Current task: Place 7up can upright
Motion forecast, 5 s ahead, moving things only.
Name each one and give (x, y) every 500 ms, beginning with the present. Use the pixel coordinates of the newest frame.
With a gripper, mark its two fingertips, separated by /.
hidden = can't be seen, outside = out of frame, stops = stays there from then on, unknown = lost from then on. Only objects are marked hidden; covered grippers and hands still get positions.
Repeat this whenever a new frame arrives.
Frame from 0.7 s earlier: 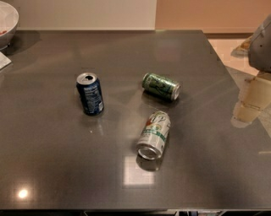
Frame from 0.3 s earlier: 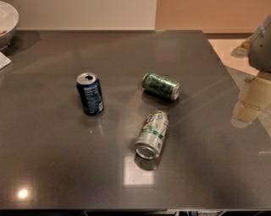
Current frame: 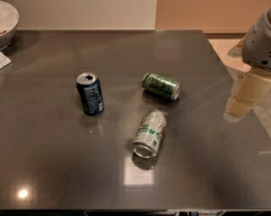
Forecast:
robot gripper: (229, 119)/(230, 54) (201, 108)/(215, 46) (181, 103)/(210, 50) (164, 101)/(210, 59) (147, 99)/(210, 68) (143, 101)/(206, 72) (140, 103)/(203, 75) (136, 105)/(201, 82) (132, 110)/(200, 94) (128, 115)/(198, 106) (128, 122)/(192, 117)

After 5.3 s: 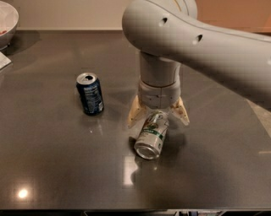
white 7up can: (152, 135) (155, 136) (156, 131) (157, 124) (158, 117) (158, 112) (156, 110) (149, 111) (143, 116) (143, 116) (143, 113)
robot gripper: (129, 127)/(187, 124) (139, 130)/(179, 127) (142, 125)/(173, 121) (143, 117)/(170, 110) (143, 109)/(166, 100) (143, 103)/(158, 95) (143, 100)/(152, 91) (137, 103)/(145, 92) (131, 113)/(141, 95) (130, 118)/(143, 94) (131, 120)/(144, 91)

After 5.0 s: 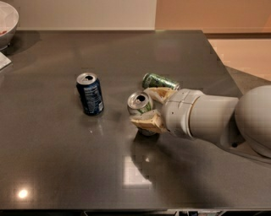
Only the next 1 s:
white 7up can: (143, 113) (147, 109) (155, 108)
robot gripper: (131, 120)/(144, 91) (132, 121)/(151, 84) (133, 135)/(168, 72)

